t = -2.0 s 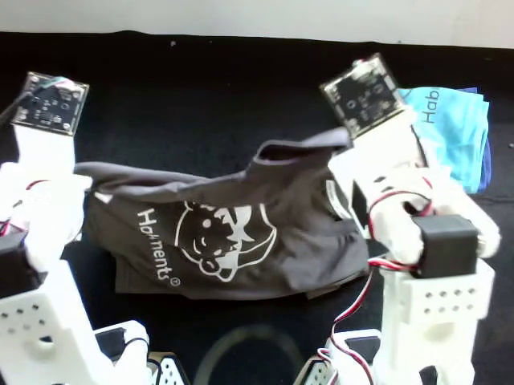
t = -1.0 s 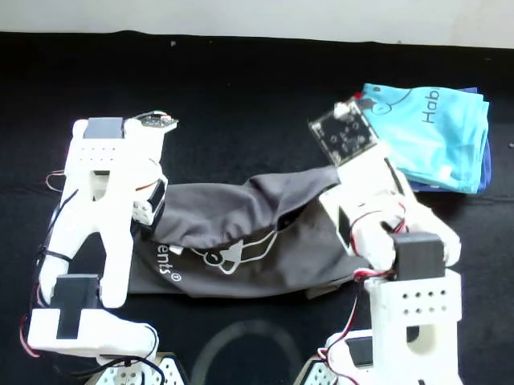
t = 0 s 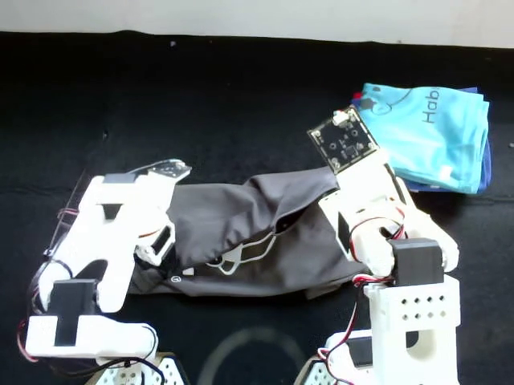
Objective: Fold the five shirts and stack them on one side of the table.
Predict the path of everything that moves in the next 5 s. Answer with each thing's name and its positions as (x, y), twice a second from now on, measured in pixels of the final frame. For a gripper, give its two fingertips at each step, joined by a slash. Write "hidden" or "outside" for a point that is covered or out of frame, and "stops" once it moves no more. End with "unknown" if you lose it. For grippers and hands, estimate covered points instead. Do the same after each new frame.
dark gray printed T-shirt: (249, 236) (243, 237) (243, 237) (243, 233) (246, 221) (240, 216) (214, 227) (204, 234) (203, 237) (201, 237) (210, 218)
left gripper: (166, 278)/(138, 264) (144, 272)/(138, 269) (144, 275)/(139, 272) (135, 265)/(129, 262) (115, 234)/(109, 231) (98, 222)/(92, 219) (77, 241)/(72, 239) (80, 282)/(75, 279) (86, 307)/(80, 304) (82, 293)/(76, 290) (71, 247)/(65, 245)
right gripper: (344, 176)/(349, 173) (344, 176)/(349, 173) (344, 176)/(349, 173) (344, 172)/(350, 170) (349, 152)/(355, 150) (327, 141)/(333, 139) (256, 166)/(261, 163) (227, 178)/(232, 174) (226, 180)/(231, 176) (226, 180)/(231, 176) (272, 142)/(278, 139)

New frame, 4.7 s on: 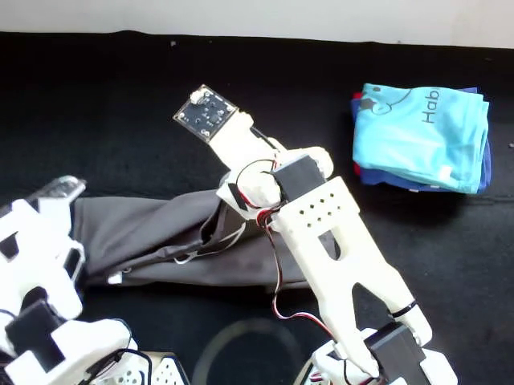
dark gray printed T-shirt: (201, 237) (215, 206) (230, 174) (238, 148) (247, 134) (259, 137) (269, 184) (241, 189) (227, 178) (228, 177) (229, 203)
left gripper: (80, 287)/(75, 284) (65, 220)/(59, 218) (49, 152)/(43, 153) (12, 130)/(8, 133) (1, 125)/(0, 128) (2, 128)/(0, 132) (9, 155)/(4, 158) (34, 136)/(28, 138) (69, 110)/(63, 110) (79, 114)/(73, 113) (88, 145)/(83, 144)
right gripper: (226, 180)/(231, 176) (303, 116)/(309, 113) (380, 52)/(388, 50) (435, 13)/(444, 11) (462, 1)/(475, 0) (480, 18)/(495, 17) (485, 73)/(492, 71) (384, 12)/(391, 11) (328, 28)/(334, 26) (326, 38)/(333, 36) (317, 98)/(323, 96)

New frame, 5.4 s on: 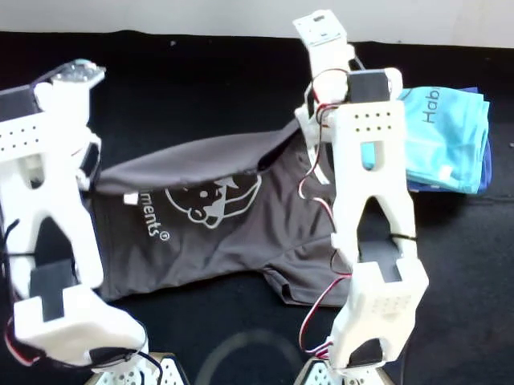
dark gray printed T-shirt: (234, 211) (234, 219) (232, 223) (233, 225) (233, 225) (230, 226) (225, 227) (225, 227) (224, 228) (223, 226) (224, 222)
left gripper: (92, 188)/(86, 186) (99, 237)/(93, 234) (97, 260)/(92, 257) (110, 278)/(104, 276) (112, 285)/(106, 283) (113, 286)/(98, 280) (112, 268)/(84, 257) (108, 244)/(89, 237) (104, 220)/(93, 217) (100, 200)/(91, 200) (95, 186)/(79, 188)
right gripper: (314, 120)/(320, 119) (325, 150)/(331, 148) (328, 213)/(333, 211) (337, 248)/(343, 245) (343, 267)/(348, 264) (347, 274)/(355, 270) (341, 261)/(352, 256) (327, 229)/(336, 226) (313, 197)/(320, 195) (303, 172)/(311, 170) (299, 157)/(310, 154)

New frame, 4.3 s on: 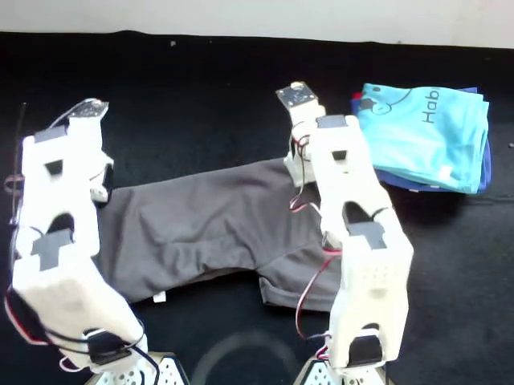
left gripper: (102, 205)/(96, 205) (97, 191)/(84, 192) (93, 177)/(72, 180) (102, 217)/(78, 218) (107, 268)/(84, 268) (104, 284)/(82, 285) (107, 279)/(84, 277) (123, 286)/(98, 281) (126, 289)/(101, 284) stops
right gripper: (304, 178)/(311, 176) (301, 163)/(310, 160) (297, 147)/(310, 144) (293, 146)/(313, 141) (285, 204)/(308, 195) (282, 267)/(304, 255) (284, 279)/(306, 265) (291, 293)/(312, 279) (293, 300)/(309, 284) (299, 294)/(310, 282) (307, 285)/(313, 279)

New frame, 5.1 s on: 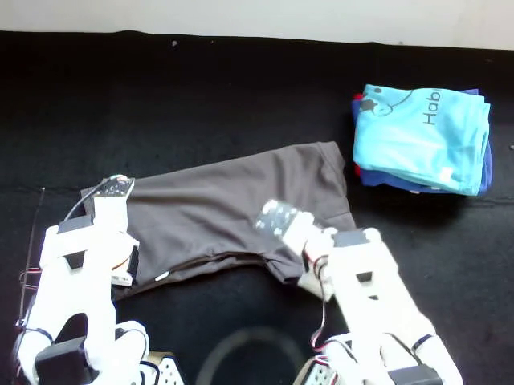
dark gray printed T-shirt: (224, 218) (216, 215) (209, 211) (207, 210) (206, 211) (206, 211) (206, 211) (206, 211) (195, 213) (167, 219) (140, 225)
left gripper: (126, 289)/(101, 284) (126, 289)/(101, 284) (126, 289)/(101, 284) (126, 289)/(101, 284) (126, 289)/(101, 284) (131, 278)/(101, 277) (126, 257)/(91, 261) (116, 238)/(80, 247) (102, 243)/(72, 251) (61, 249)/(42, 255) (20, 254)/(12, 258)
right gripper: (308, 283)/(313, 278) (305, 229)/(312, 224) (303, 174)/(310, 170) (260, 192)/(273, 182) (223, 238)/(237, 225) (238, 223)/(253, 209) (268, 201)/(287, 189) (313, 199)/(334, 190) (349, 209)/(372, 204) (359, 231)/(382, 227) (369, 252)/(391, 251)

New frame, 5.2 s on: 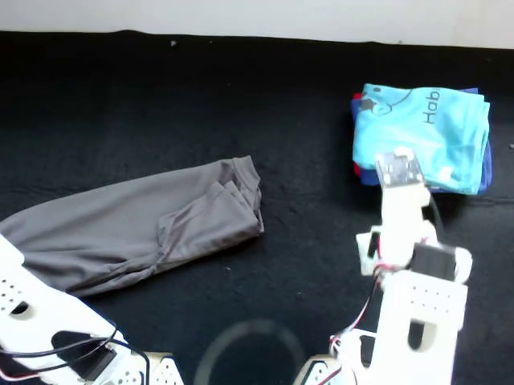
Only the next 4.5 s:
dark gray printed T-shirt: (128, 228) (151, 223) (191, 217) (194, 215) (194, 214) (194, 214) (194, 214) (194, 214) (196, 216) (199, 219)
left gripper: (4, 257)/(0, 260) (107, 217)/(102, 217) (218, 192)/(213, 189) (242, 191)/(236, 188) (246, 193)/(239, 190) (246, 195)/(225, 184) (197, 164)/(169, 156) (181, 210)/(163, 201) (230, 229)/(216, 217) (248, 222)/(230, 208)
right gripper: (373, 261)/(395, 261) (385, 273)/(402, 275) (394, 282)/(406, 284) stops

